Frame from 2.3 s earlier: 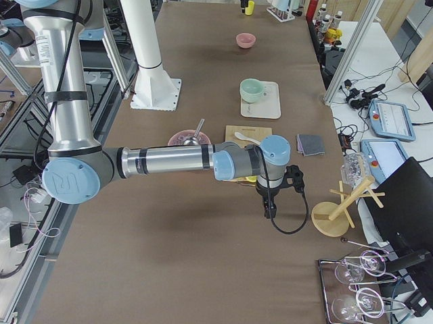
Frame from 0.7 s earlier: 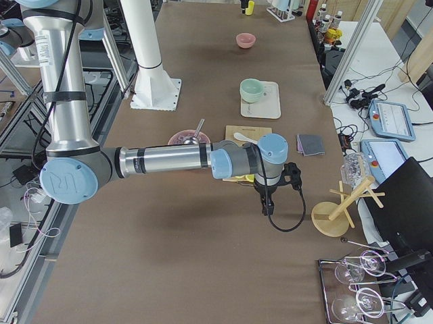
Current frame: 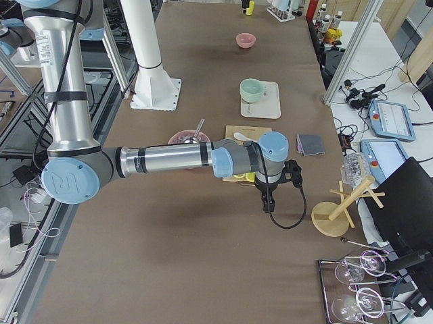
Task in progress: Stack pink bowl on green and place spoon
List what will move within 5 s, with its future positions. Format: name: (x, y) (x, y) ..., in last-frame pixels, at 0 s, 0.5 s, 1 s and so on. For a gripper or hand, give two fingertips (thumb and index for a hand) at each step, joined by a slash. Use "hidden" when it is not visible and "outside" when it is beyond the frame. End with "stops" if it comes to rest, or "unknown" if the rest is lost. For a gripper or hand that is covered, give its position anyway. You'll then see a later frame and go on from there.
small pink bowl: (246, 40) (246, 40) (246, 40) (246, 40) (246, 40) (246, 41) (245, 41) (245, 42) (249, 43) (254, 48) (251, 61)
robot's left gripper: (244, 14)/(241, 18) (244, 14)/(241, 18) (244, 14)/(241, 19) (244, 14)/(241, 19) (244, 14)/(241, 19) (245, 18)/(241, 22) (244, 31)/(241, 36) (244, 38)/(242, 42) (244, 43)/(244, 43) (257, 47)/(257, 48) (254, 62)/(254, 62)
robot's right gripper: (260, 187)/(266, 209) (261, 186)/(267, 208) (259, 187)/(264, 209) (258, 187)/(263, 209) (258, 186)/(263, 208) (257, 184)/(263, 205) (256, 183)/(262, 204) (255, 183)/(261, 203) (257, 179)/(262, 200) (262, 155)/(263, 174) (259, 134)/(259, 149)

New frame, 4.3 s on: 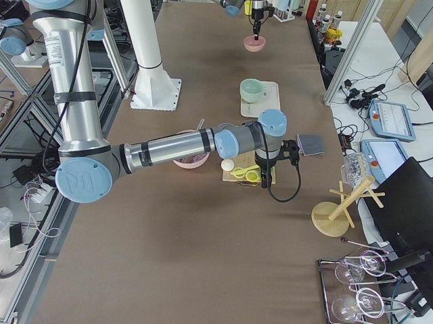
small pink bowl: (254, 44) (252, 56) (250, 69) (250, 76) (251, 80) (252, 83) stops
white spoon: hidden hidden (246, 138) (246, 138) (246, 138) (246, 138) (246, 138) (248, 134) (252, 125) (257, 95) hidden
human hand: outside outside (430, 156)/(427, 152) (429, 157)/(426, 154) (427, 160)/(425, 157) (426, 163)/(423, 160) (425, 166)/(422, 162) stops
robot's left gripper: (252, 44)/(252, 44) (257, 58)/(257, 58) (249, 70)/(249, 70) (248, 75)/(248, 76) (250, 78)/(250, 78) (252, 74)/(251, 78) (254, 70)/(252, 76) (252, 68)/(250, 73) (254, 62)/(252, 67) (257, 48)/(255, 53) (259, 46)/(256, 50)
robot's right gripper: (261, 166)/(264, 187) (261, 140)/(260, 156) (255, 129)/(254, 144) (251, 128)/(250, 142) (250, 127)/(248, 140) (252, 131)/(250, 143) (252, 137)/(251, 143) (250, 139)/(250, 141) (257, 125)/(257, 126) (264, 93)/(264, 94) (263, 83)/(262, 85)

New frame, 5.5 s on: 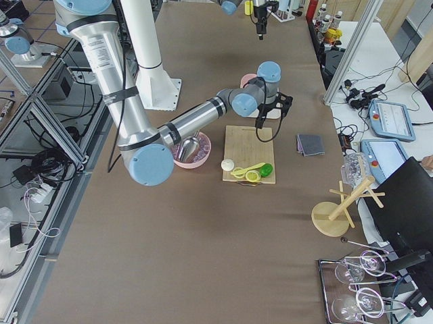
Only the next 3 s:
robot's left gripper: (261, 39)/(258, 44) (257, 20)/(252, 25) (246, 19)/(241, 23) stops
robot's right gripper: (266, 113)/(260, 128) (265, 188)/(267, 210) (264, 207)/(268, 231) (265, 205)/(268, 229) (264, 203)/(268, 227) stops

